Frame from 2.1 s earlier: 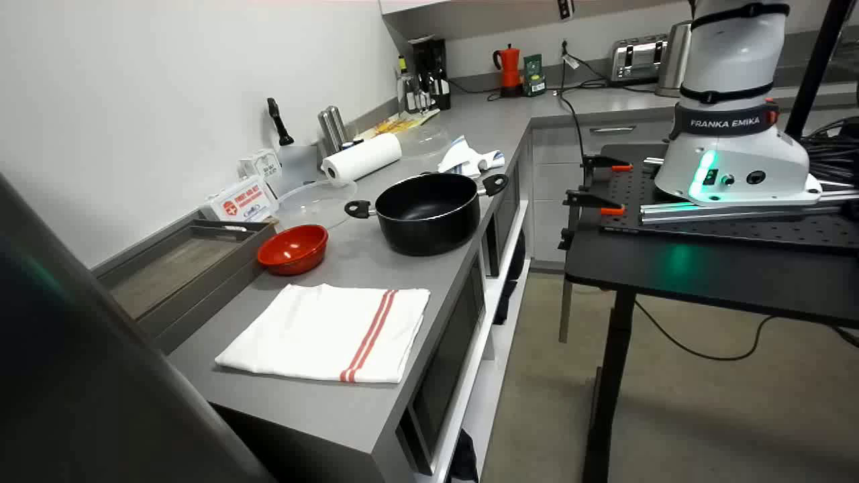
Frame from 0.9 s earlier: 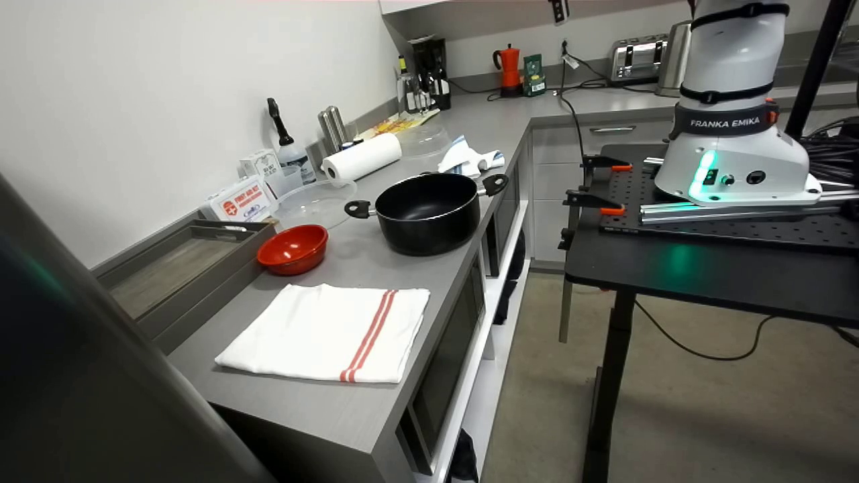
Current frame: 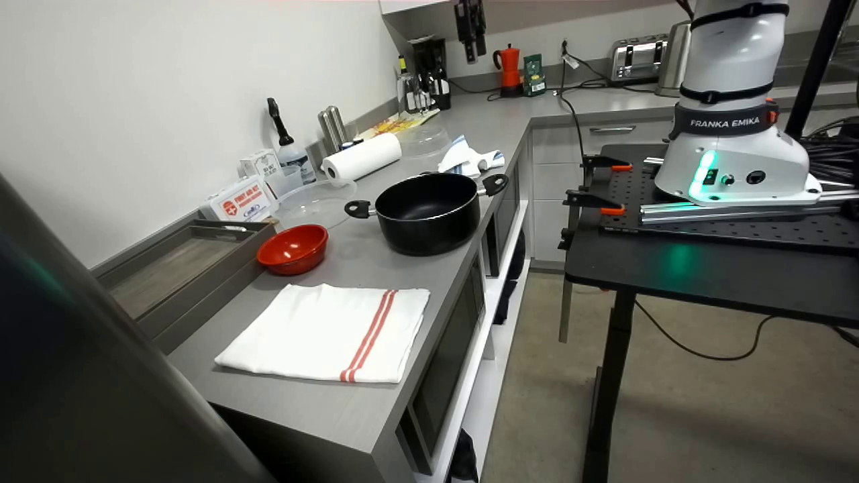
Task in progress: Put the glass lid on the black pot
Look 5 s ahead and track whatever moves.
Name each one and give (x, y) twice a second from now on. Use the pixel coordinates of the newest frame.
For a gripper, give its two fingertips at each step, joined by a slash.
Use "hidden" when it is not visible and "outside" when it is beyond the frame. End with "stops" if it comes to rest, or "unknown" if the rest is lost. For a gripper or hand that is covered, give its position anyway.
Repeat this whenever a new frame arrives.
gripper: (480, 55)/(472, 65) (443, 77)/(432, 88) (432, 103)/(417, 112) (431, 122)/(415, 131) (429, 139)/(414, 149) (432, 153)/(417, 163) (432, 159)/(417, 169) (432, 168)/(417, 179) (431, 175)/(420, 183) (428, 176)/(421, 182) (419, 169)/(411, 175)

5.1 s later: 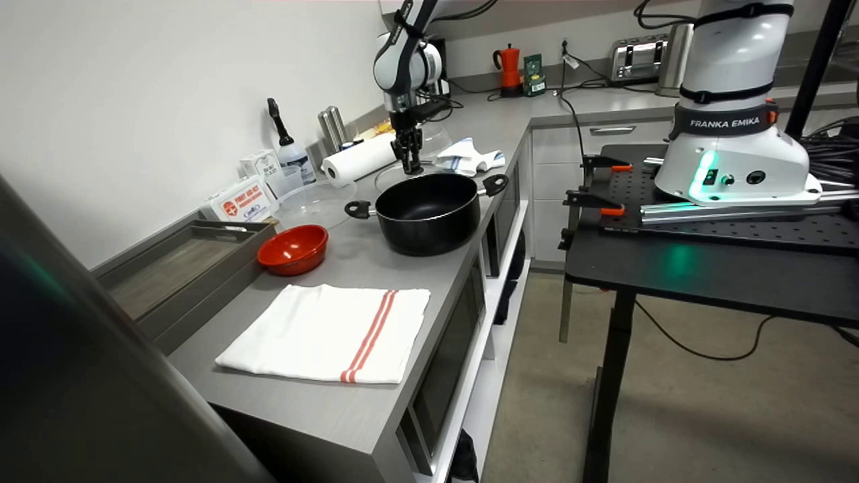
glass lid with black knob: (415, 178) (400, 154) (395, 138) (406, 147) (418, 155) (426, 165) (424, 175) (417, 184) (413, 188) (414, 189) (428, 190)
gripper: (416, 166)/(409, 171) (399, 138)/(392, 143) (393, 122)/(388, 129) (404, 122)/(403, 130) (418, 135)/(421, 144) (418, 146)/(423, 154) (416, 159)/(422, 167) (408, 168)/(412, 176) (406, 172)/(409, 180) (407, 174)/(410, 182) (421, 173)/(426, 180)

